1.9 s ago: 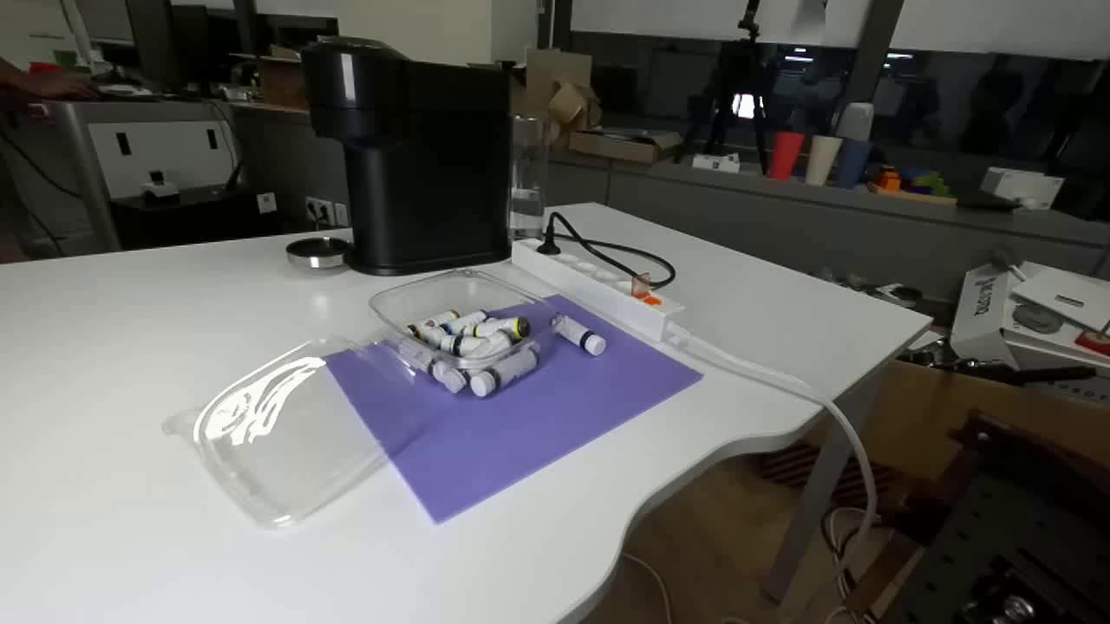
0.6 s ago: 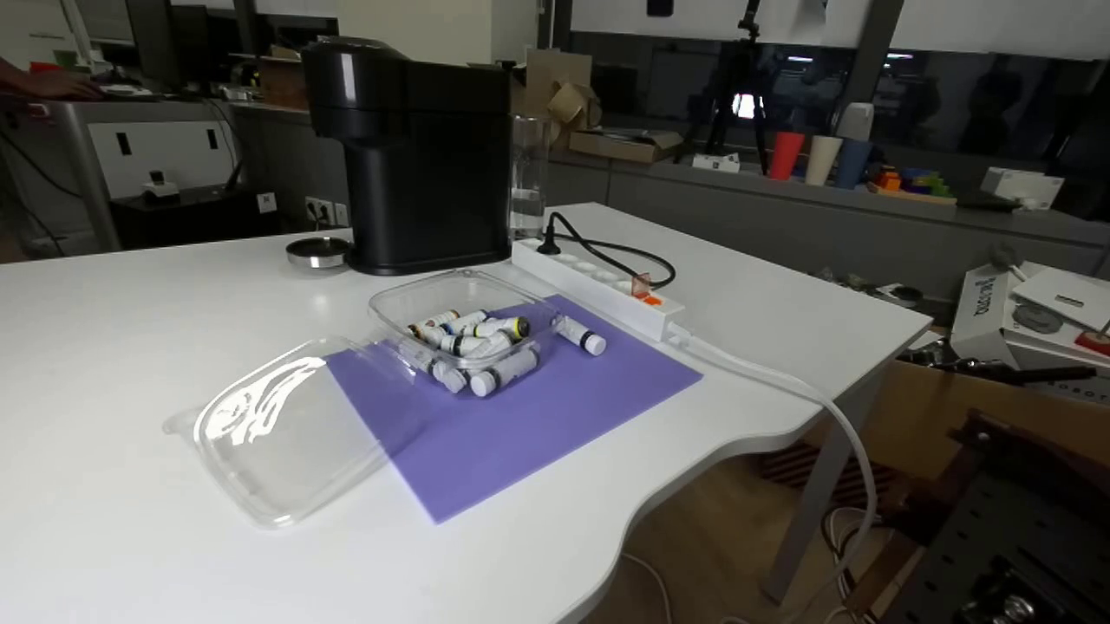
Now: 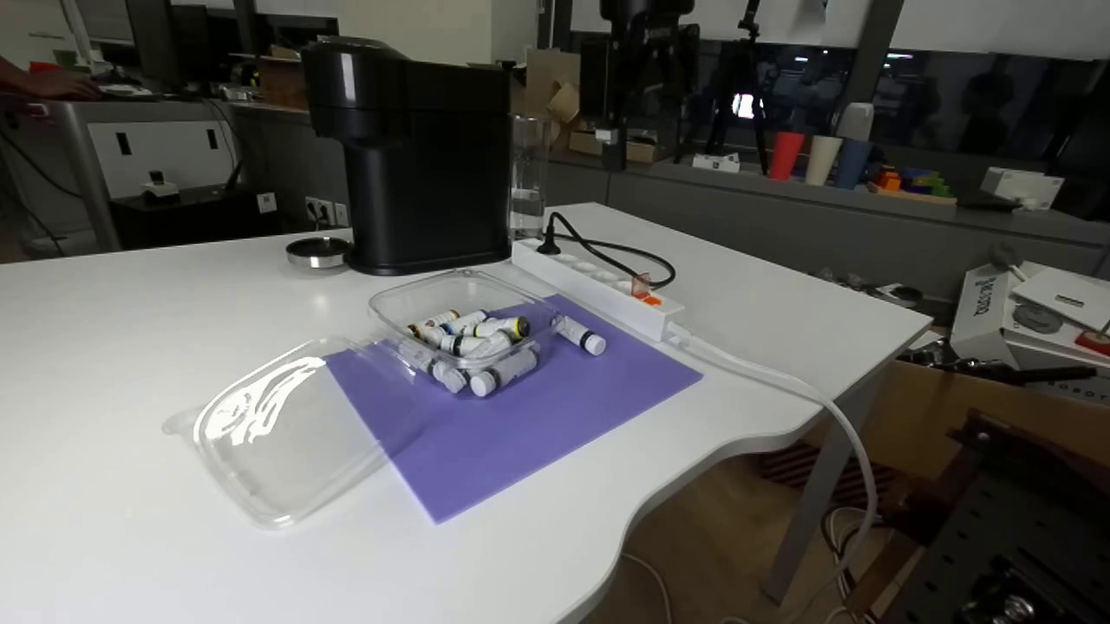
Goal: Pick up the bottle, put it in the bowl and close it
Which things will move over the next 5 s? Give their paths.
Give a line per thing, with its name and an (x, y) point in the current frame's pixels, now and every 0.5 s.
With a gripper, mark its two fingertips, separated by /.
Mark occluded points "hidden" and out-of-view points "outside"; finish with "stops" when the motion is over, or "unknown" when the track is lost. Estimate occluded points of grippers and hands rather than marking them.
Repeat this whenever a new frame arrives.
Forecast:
clear plastic hinged lid: (298, 430) (298, 430) (298, 430) (297, 430) (296, 430) (302, 431) (320, 446) (327, 460) (318, 463) (302, 460) (334, 421)
gripper: (663, 144)/(616, 167) (659, 171)/(611, 192) (651, 260)/(604, 286) (649, 299)/(606, 326) (636, 313)/(594, 340) (616, 320)/(586, 340) (595, 329)/(584, 335) (602, 323)/(583, 335) (619, 309)/(579, 332) (612, 317)/(574, 340) (590, 328)/(573, 338)

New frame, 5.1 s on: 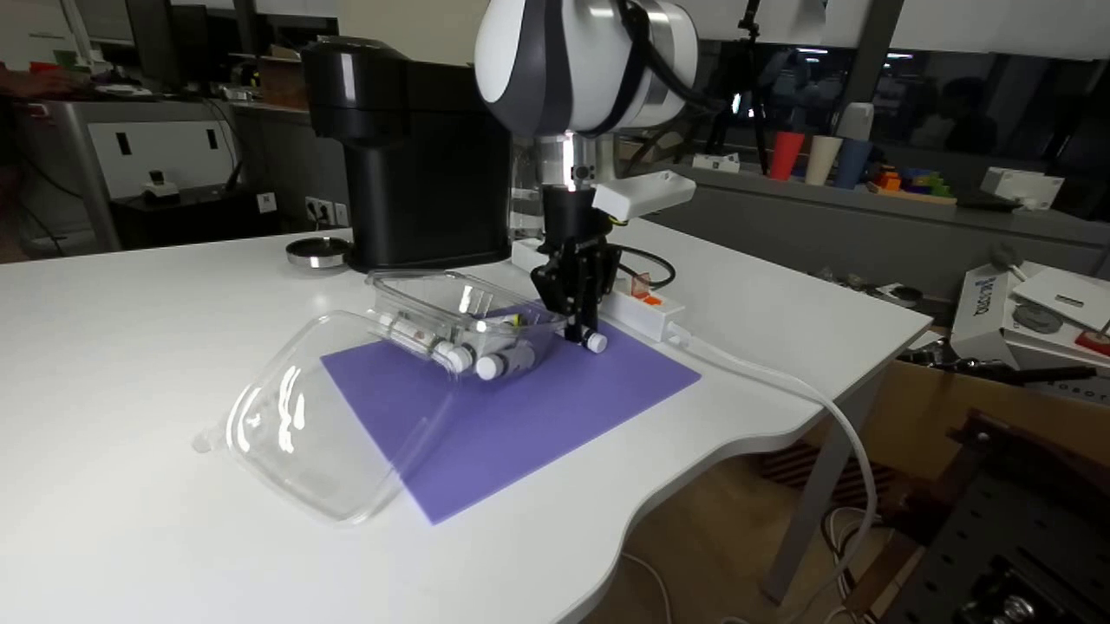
small white bottle with dark bands: (581, 335) (579, 330) (569, 293) (531, 274) (494, 255) (477, 268) (473, 300) (470, 331) stops
clear plastic hinged lid: (338, 416) (334, 421) (303, 468) stops
gripper: (588, 330)/(574, 339) (585, 329)/(573, 336) (579, 291)/(567, 298) (561, 230)/(548, 236) (509, 236)/(495, 243) (479, 261)/(464, 270) (496, 267)/(459, 291) (483, 258)/(461, 304) (444, 251)/(436, 314) (448, 256)/(446, 324) (437, 256)/(440, 326)

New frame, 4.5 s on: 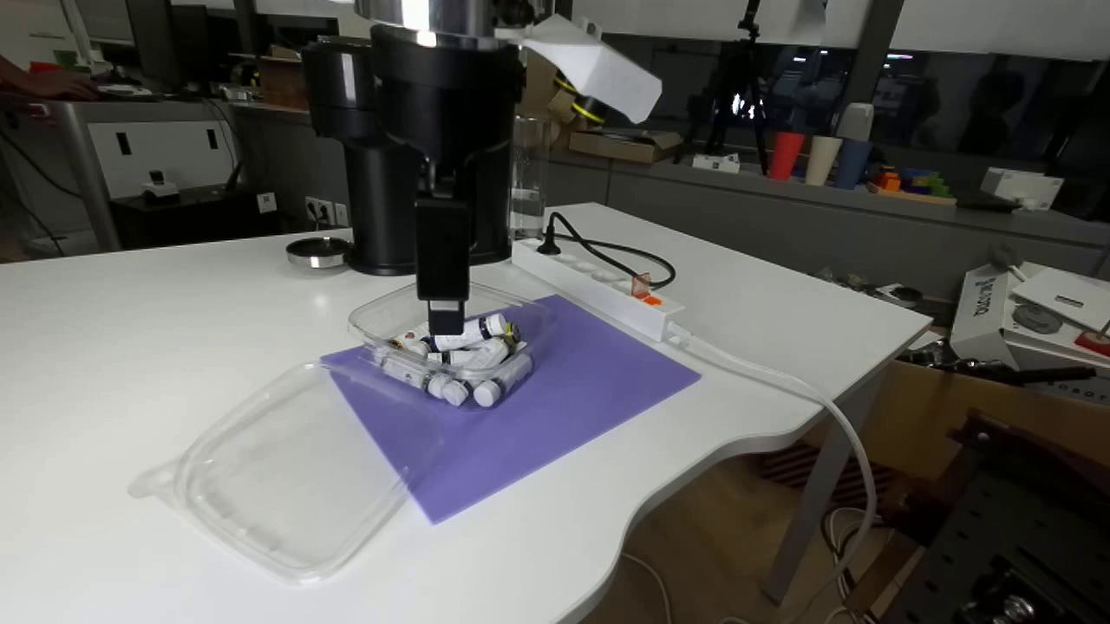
gripper: (448, 256)/(446, 324) (440, 256)/(441, 326) (369, 282)/(407, 365) (365, 315)/(411, 401) (368, 344)/(432, 430) (401, 312)/(480, 385) (388, 303)/(470, 377) (405, 306)/(491, 372) (411, 312)/(496, 376) (388, 345)/(475, 400) (341, 408)/(440, 461)

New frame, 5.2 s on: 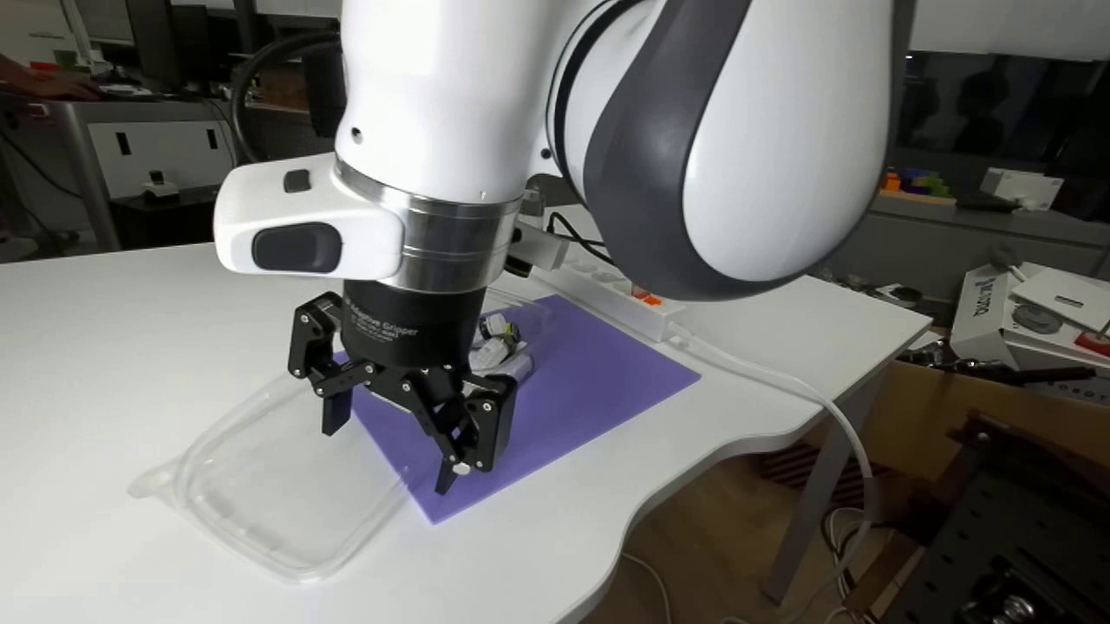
clear plastic hinged lid: (303, 468) (283, 441) (264, 414) (257, 387) (249, 361) (248, 357) hidden hidden hidden hidden hidden
gripper: (335, 426)/(438, 477) (305, 410)/(404, 463) (260, 356)/(343, 421) (250, 300)/(301, 381) (262, 288)/(277, 380) (283, 325)/(271, 429) (306, 356)/(293, 462) (273, 346)/(272, 452) (242, 340)/(258, 442) (250, 327)/(272, 422) (209, 295)/(235, 389)

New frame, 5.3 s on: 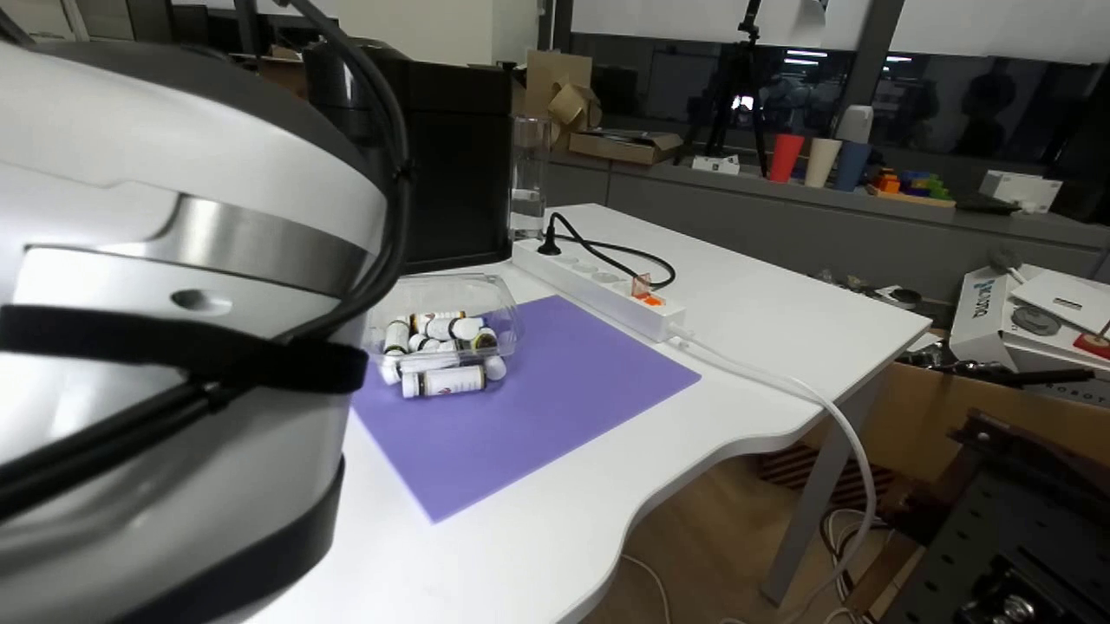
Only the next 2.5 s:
gripper: (205, 247)/(229, 345) (302, 186)/(313, 284) (364, 159)/(362, 255) (376, 120)/(361, 219) (411, 143)/(378, 235) (391, 130)/(333, 206)

